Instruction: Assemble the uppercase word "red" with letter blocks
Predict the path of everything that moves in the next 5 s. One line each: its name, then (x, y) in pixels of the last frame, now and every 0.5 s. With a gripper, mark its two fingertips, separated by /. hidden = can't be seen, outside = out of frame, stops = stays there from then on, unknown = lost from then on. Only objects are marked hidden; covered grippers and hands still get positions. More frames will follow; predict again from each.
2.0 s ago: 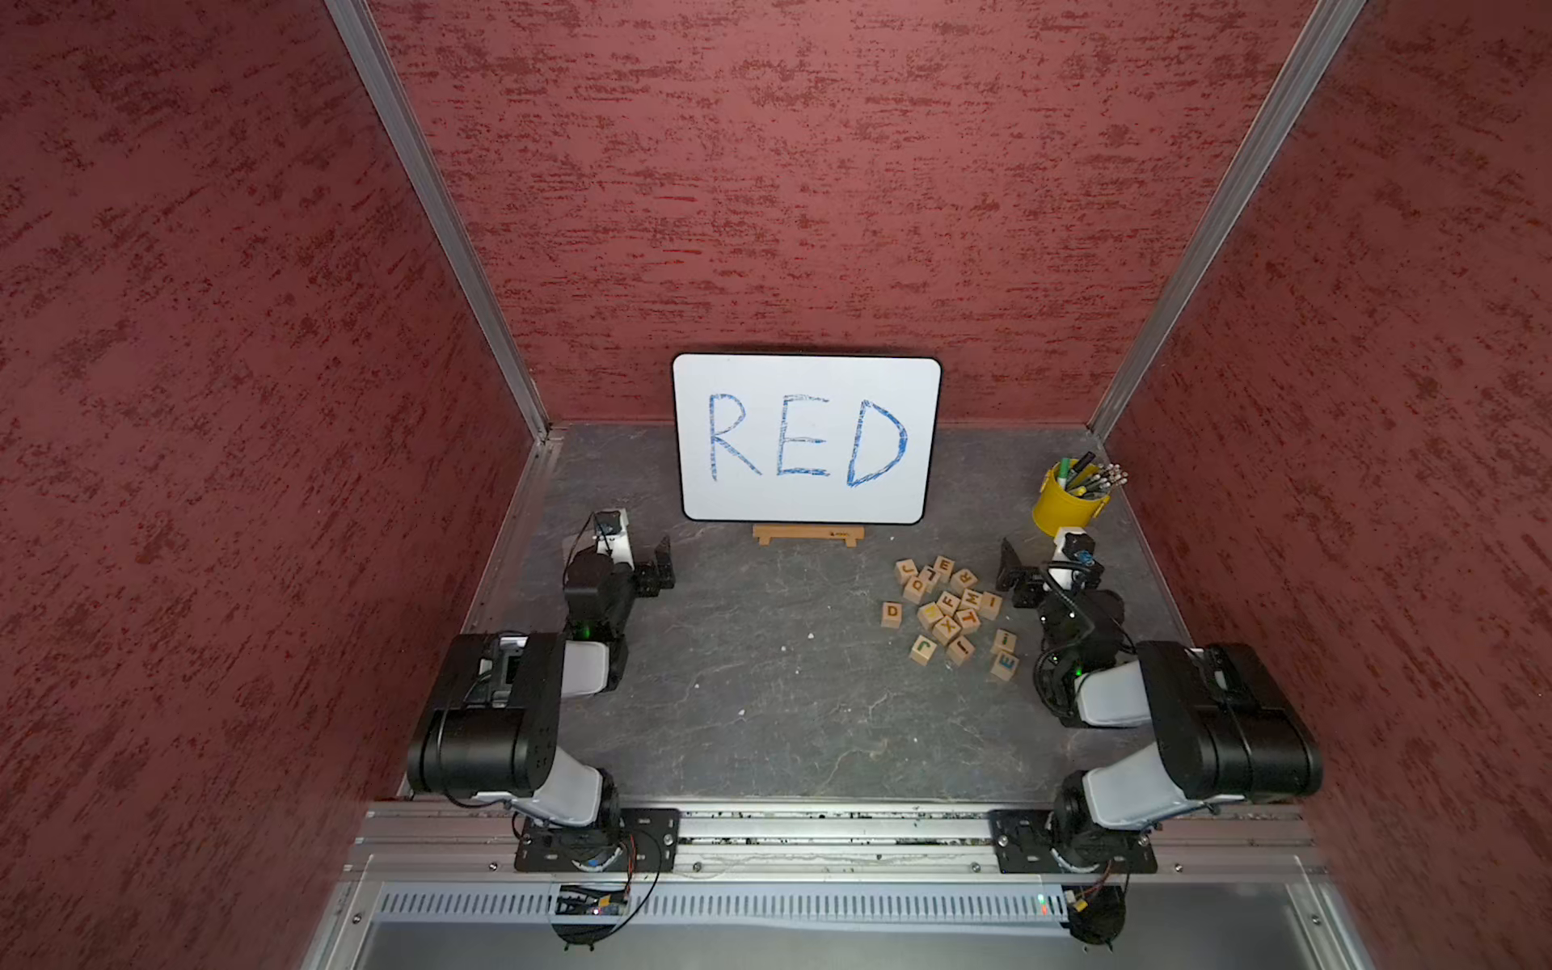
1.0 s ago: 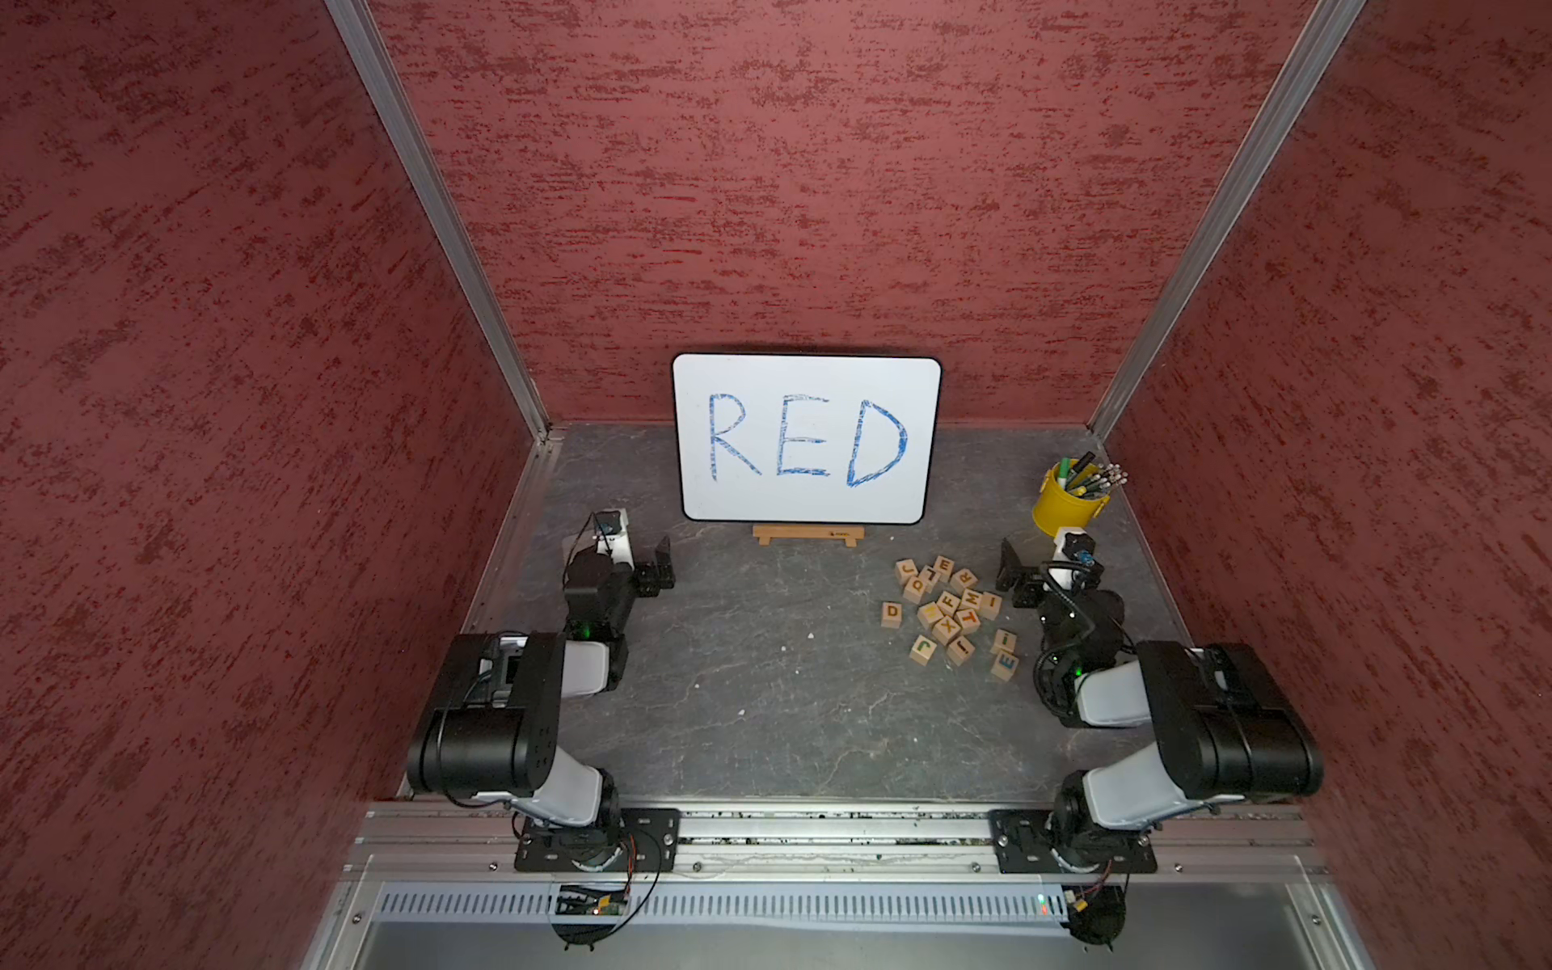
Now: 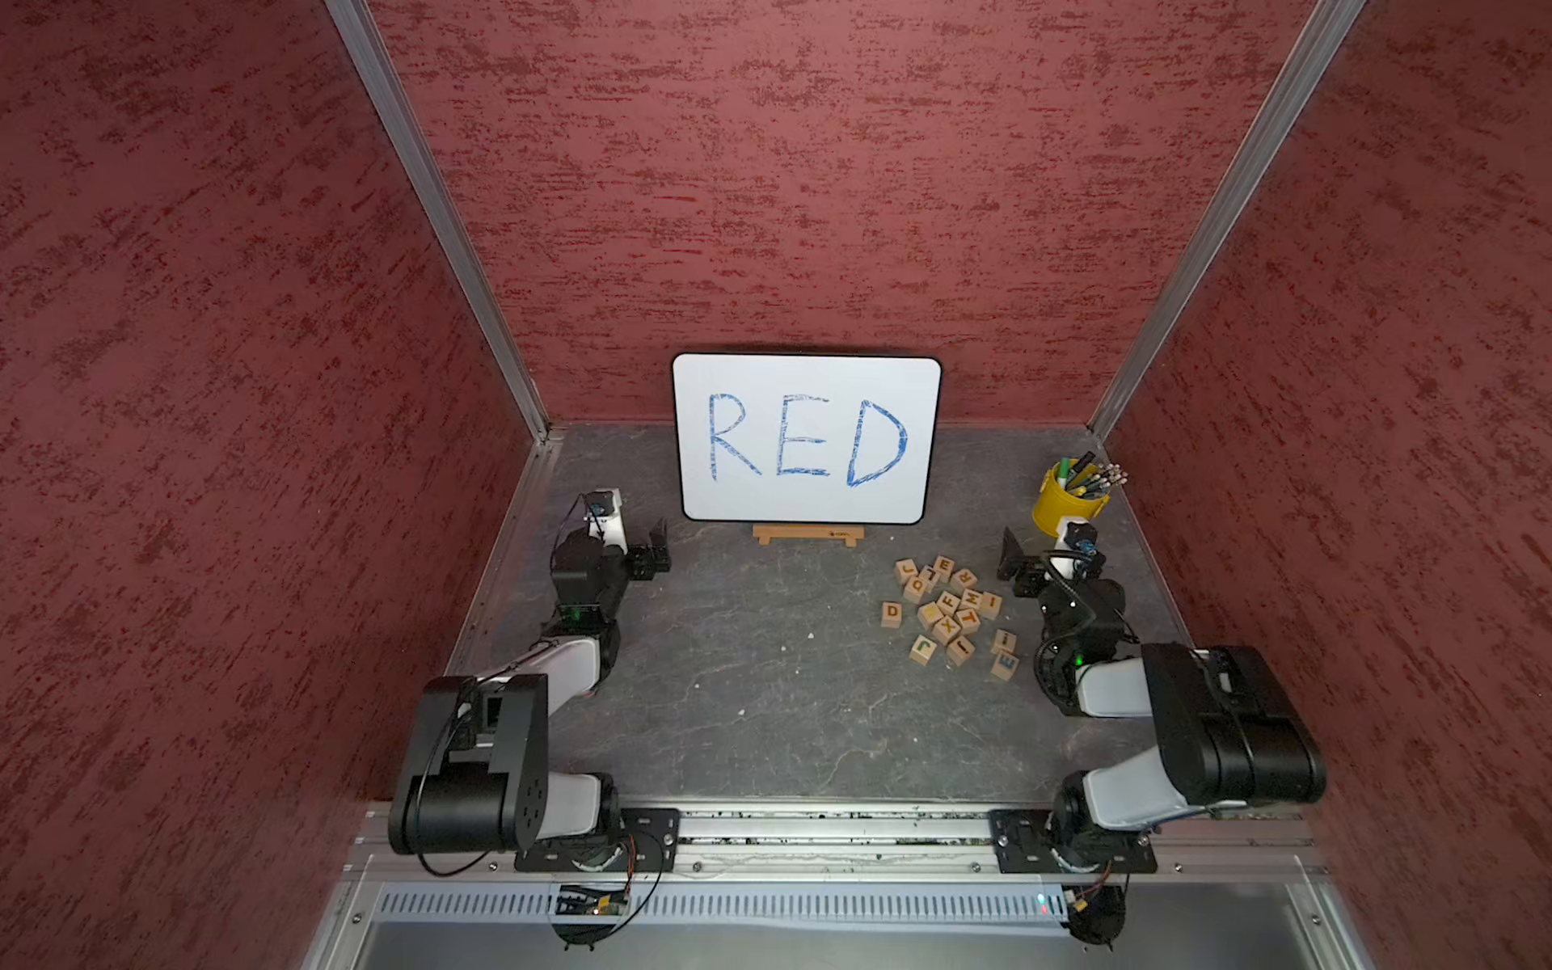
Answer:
robot's left gripper: (605, 521)/(663, 520) (604, 500)/(664, 508) (621, 525)/(678, 543) (644, 540)/(698, 565) (687, 549)/(735, 585) (732, 564)/(771, 608) (727, 558)/(765, 604) (716, 571)/(754, 617) stops
robot's right gripper: (1010, 530)/(1069, 534) (1046, 493)/(1100, 513) (1036, 521)/(1069, 538) (1011, 544)/(1044, 562) (1000, 521)/(1034, 536) (947, 521)/(983, 527) (948, 548)/(982, 552) (958, 576)/(992, 579) (958, 582)/(990, 584) (954, 580)/(985, 580) (953, 574)/(980, 574)

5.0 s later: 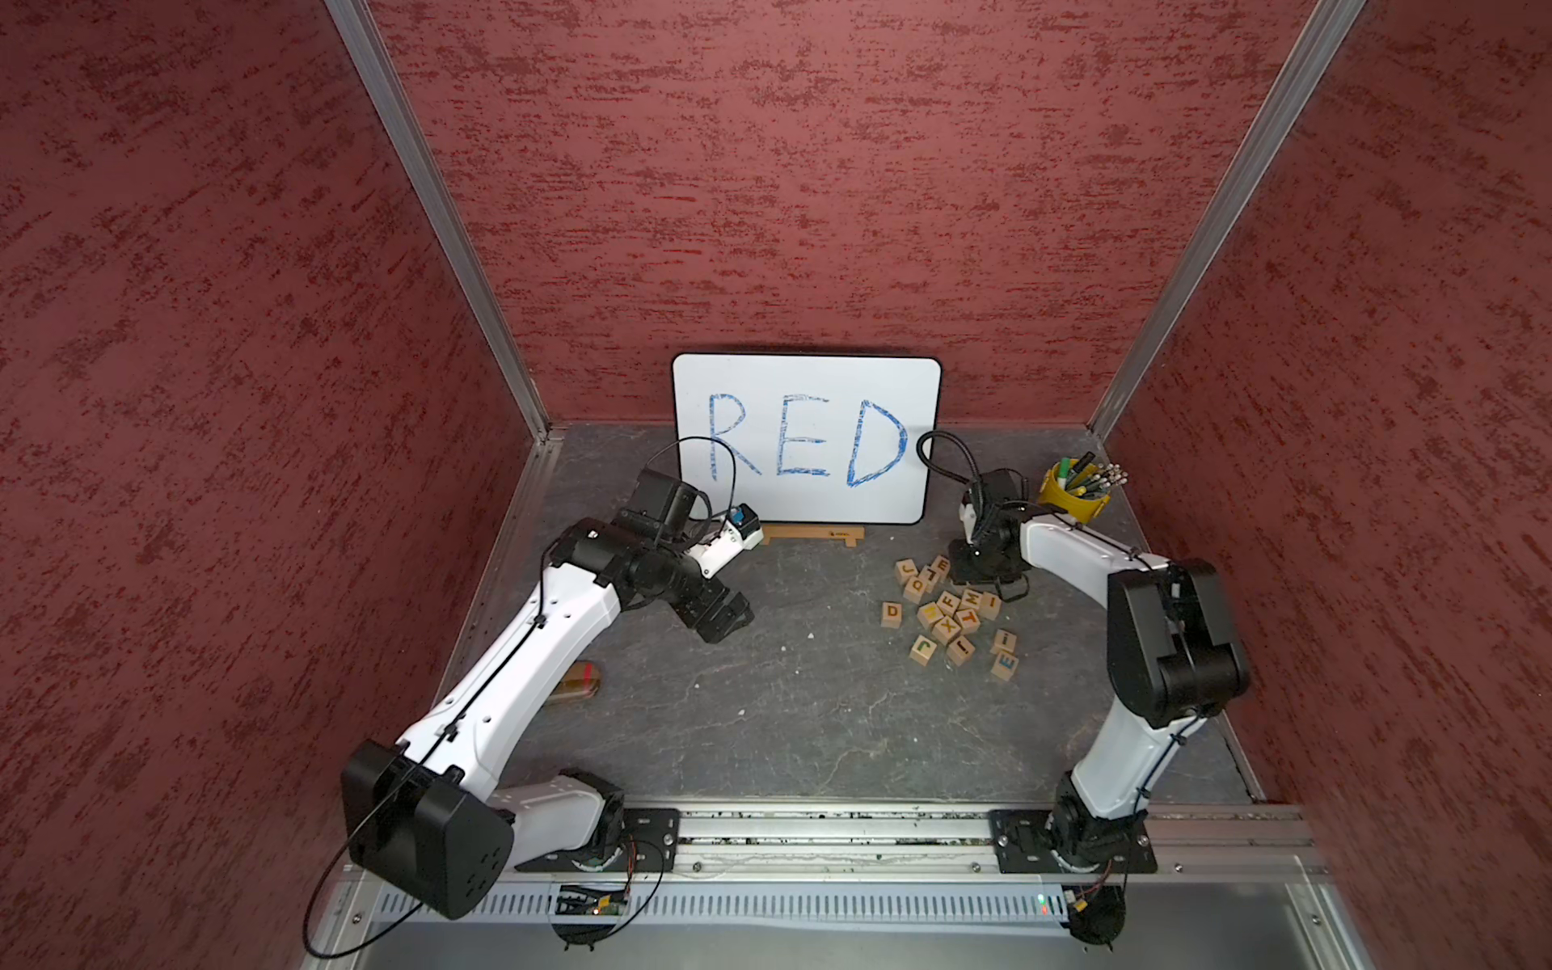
robot's left gripper: (710, 574)/(749, 619) (710, 574)/(749, 619) (710, 573)/(748, 619) (709, 573)/(748, 619) (708, 569)/(749, 614) (681, 545)/(728, 581) (670, 545)/(717, 580) (671, 568)/(715, 607) (670, 571)/(714, 611) (670, 572)/(713, 614) (707, 595)/(741, 644)
robot's right gripper: (953, 574)/(980, 574) (953, 577)/(977, 577) (955, 580)/(973, 579) (957, 579)/(974, 579) (937, 552)/(954, 552) (846, 567)/(862, 563) (786, 600)/(802, 594) (783, 604)/(799, 598) (778, 607)/(803, 598) (788, 596)/(814, 579) (821, 564)/(848, 552)

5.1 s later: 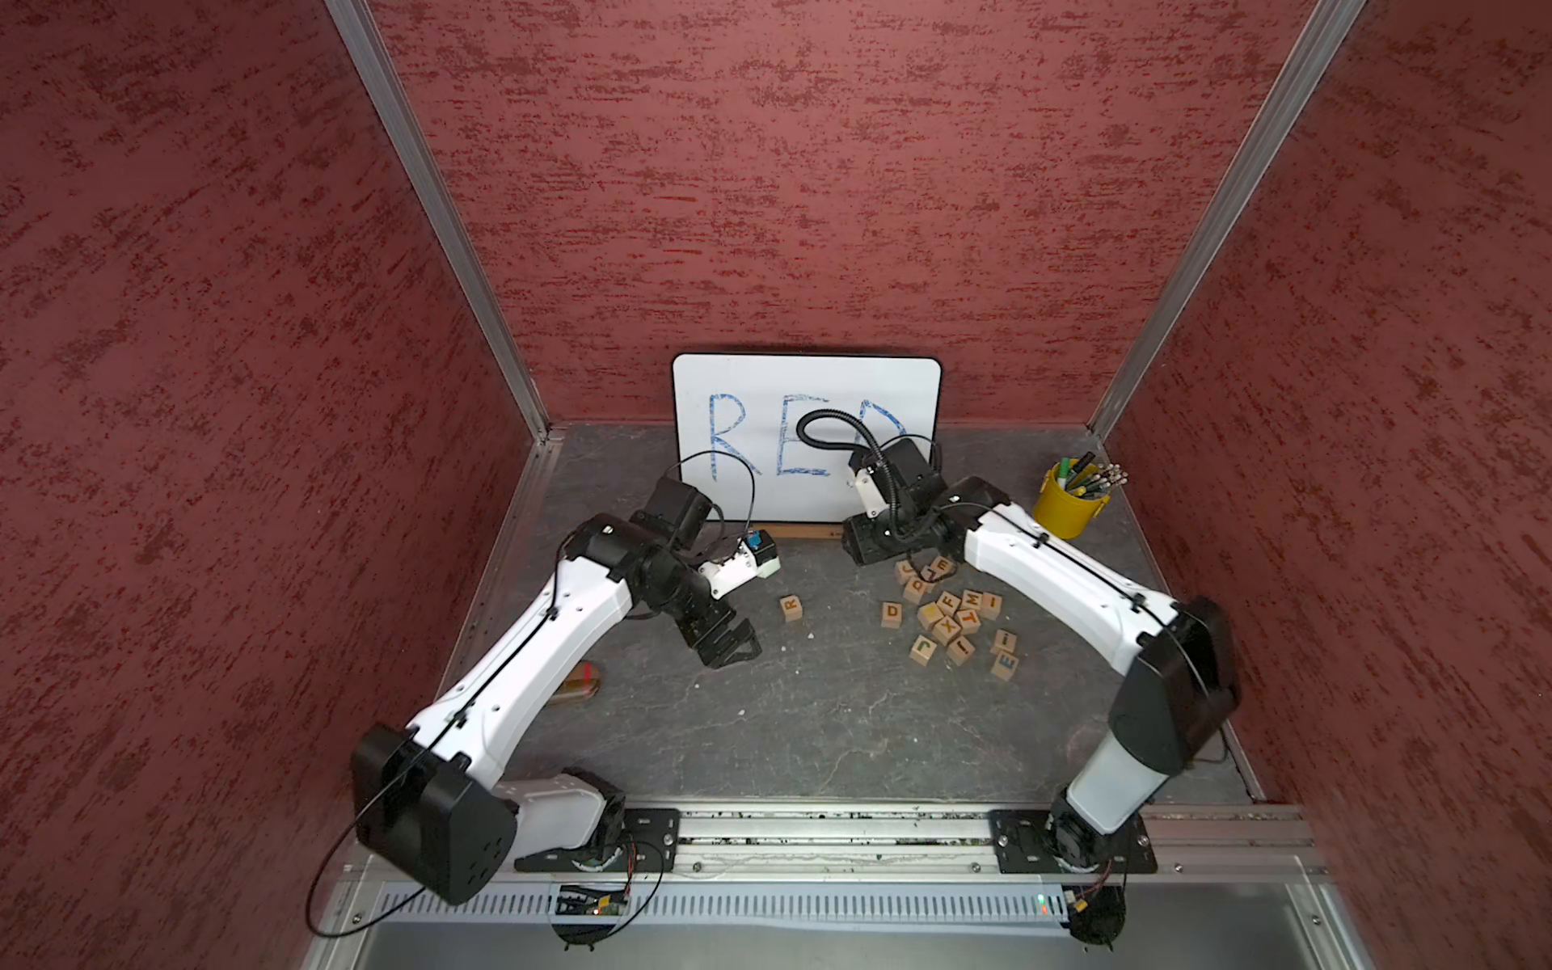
robot's left gripper: (725, 603)/(756, 653) (769, 587)/(792, 628) (781, 581)/(800, 620) (788, 582)/(801, 615) (793, 590)/(802, 616) (792, 600)/(796, 615) (787, 602)/(789, 627) (783, 564)/(803, 608) (761, 568)/(808, 579) (776, 606)/(821, 609) (764, 620)/(803, 619)
robot's right gripper: (842, 546)/(871, 537) (879, 546)/(910, 539) (892, 550)/(924, 545) (904, 544)/(936, 539) (910, 546)/(941, 543) (919, 542)/(950, 540) stops

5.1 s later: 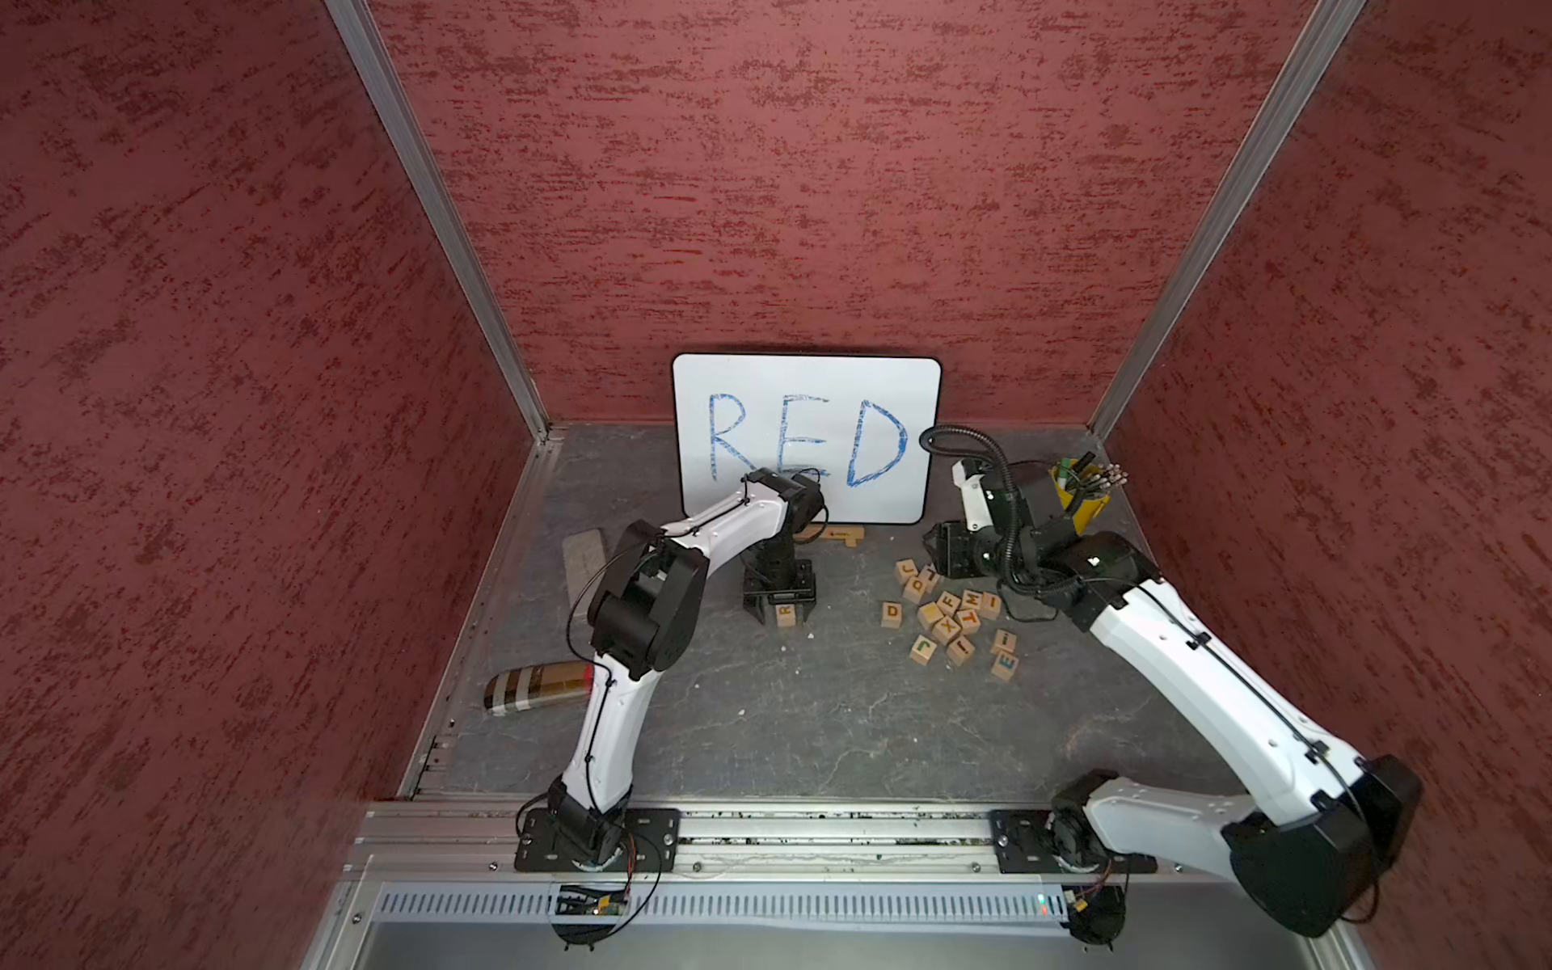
wooden letter block R: (786, 614) (785, 614) (777, 611) (760, 600) (747, 592) hidden hidden hidden hidden (728, 616) (728, 616)
robot's left gripper: (764, 621)/(804, 619) (774, 617)/(797, 616) (774, 614)/(792, 615) (755, 597)/(770, 603) (741, 596)/(752, 608) (735, 604)/(739, 619) (730, 609)/(728, 625) (731, 610)/(725, 635) (747, 583)/(743, 624) (753, 472)/(780, 516) (721, 464)/(760, 483)
robot's right gripper: (924, 540)/(956, 538) (926, 540)/(957, 538) (927, 545)/(959, 544) (928, 547)/(960, 545) (927, 547)/(958, 545) (926, 546)/(957, 544) (925, 545)/(957, 543) (925, 545)/(957, 543) (927, 546)/(959, 544) (935, 545)/(964, 549) (939, 567)/(963, 576)

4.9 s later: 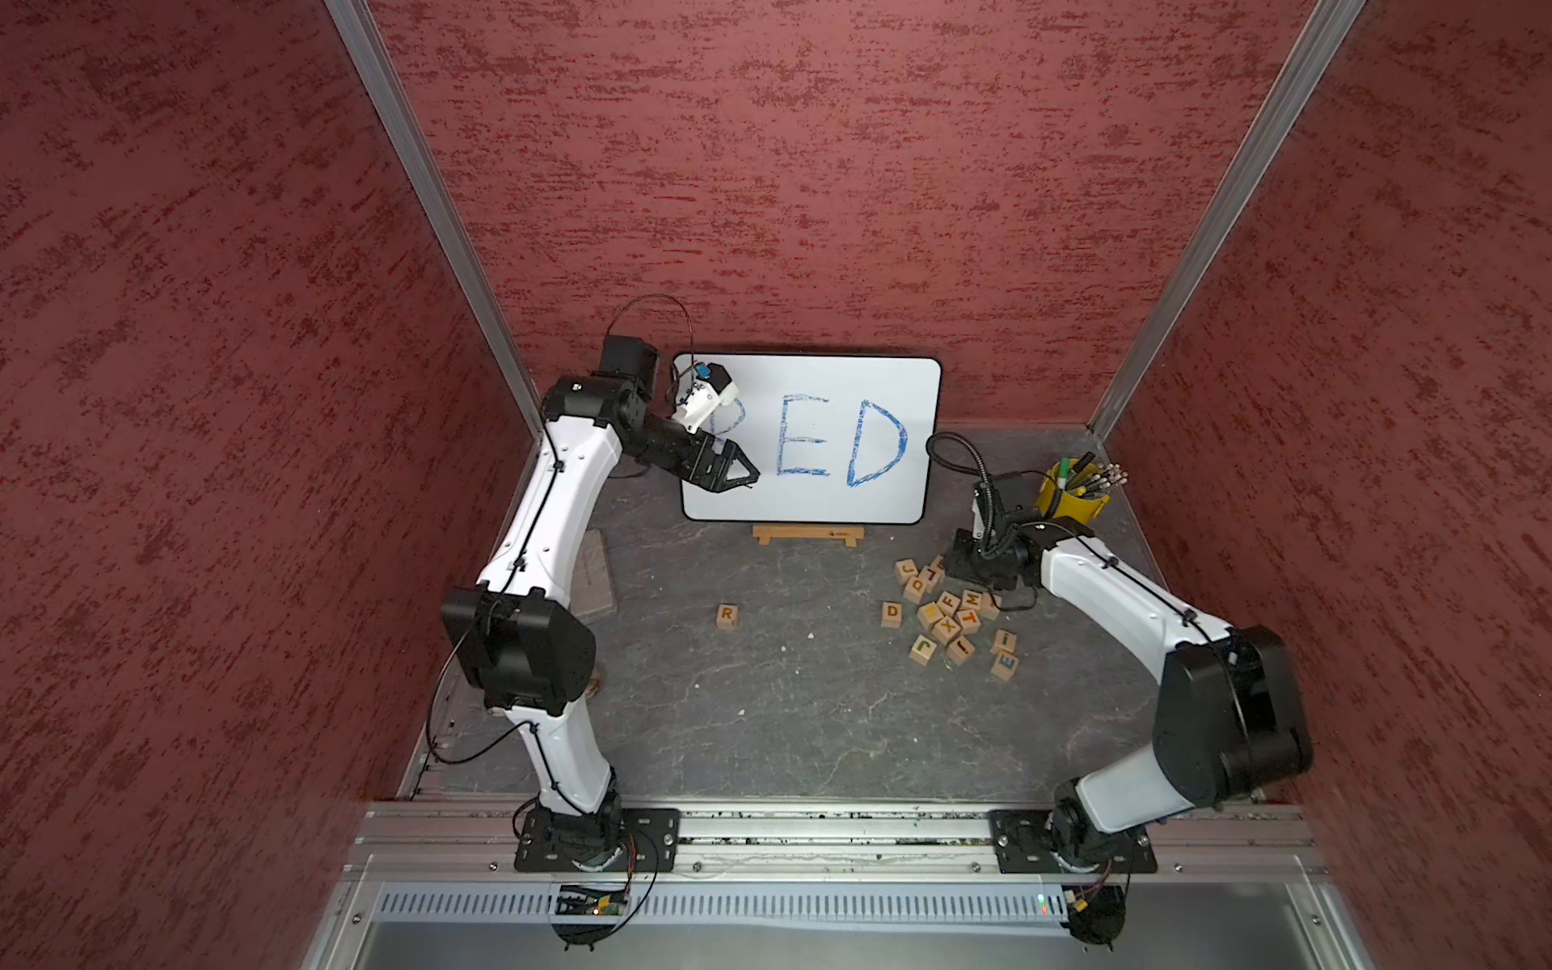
robot's left gripper: (717, 458)/(756, 477) (737, 453)/(778, 499) (744, 462)/(783, 516) (751, 470)/(787, 528) (751, 474)/(787, 532) (749, 476)/(785, 535) (745, 472)/(783, 530) (734, 461)/(778, 516) (719, 450)/(768, 498) (680, 433)/(735, 473) (619, 418)/(685, 448)
robot's right gripper: (942, 563)/(965, 570) (927, 555)/(952, 568) (928, 549)/(952, 561) (935, 561)/(958, 573) (938, 563)/(960, 573) (945, 573)/(963, 579) (946, 573)/(963, 578) (948, 540)/(965, 544) (897, 520)/(915, 522) (819, 555)/(837, 554) (783, 599)/(801, 597)

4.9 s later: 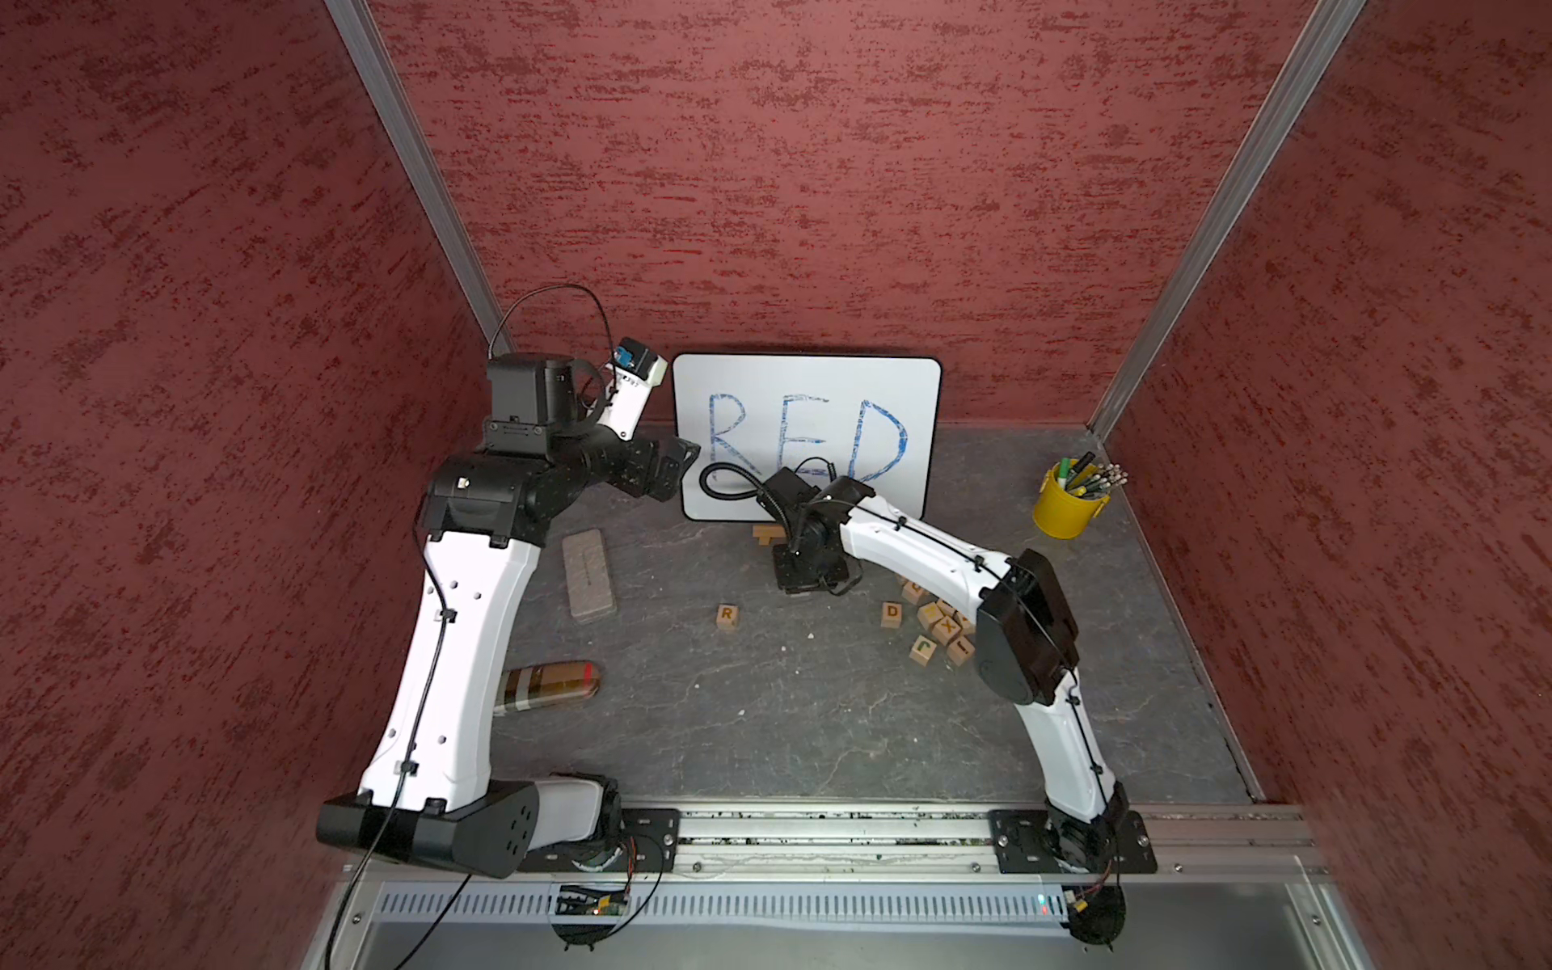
robot's left gripper: (632, 418)/(696, 450) (612, 419)/(679, 446) (614, 419)/(680, 446) (618, 419)/(683, 447) (619, 419)/(684, 447) (621, 419)/(685, 448) (618, 414)/(684, 443) (630, 414)/(694, 442) (685, 450)/(741, 480) (750, 546)/(781, 590) (738, 555)/(766, 605)
robot's right gripper: (790, 588)/(808, 586) (771, 612)/(789, 609) (767, 619)/(785, 617) (765, 622)/(783, 620) (758, 615)/(778, 613) (755, 610)/(777, 607) (758, 602)/(781, 598) (833, 528)/(850, 527) (926, 532)/(988, 549) (940, 547)/(976, 555) (901, 596)/(931, 599)

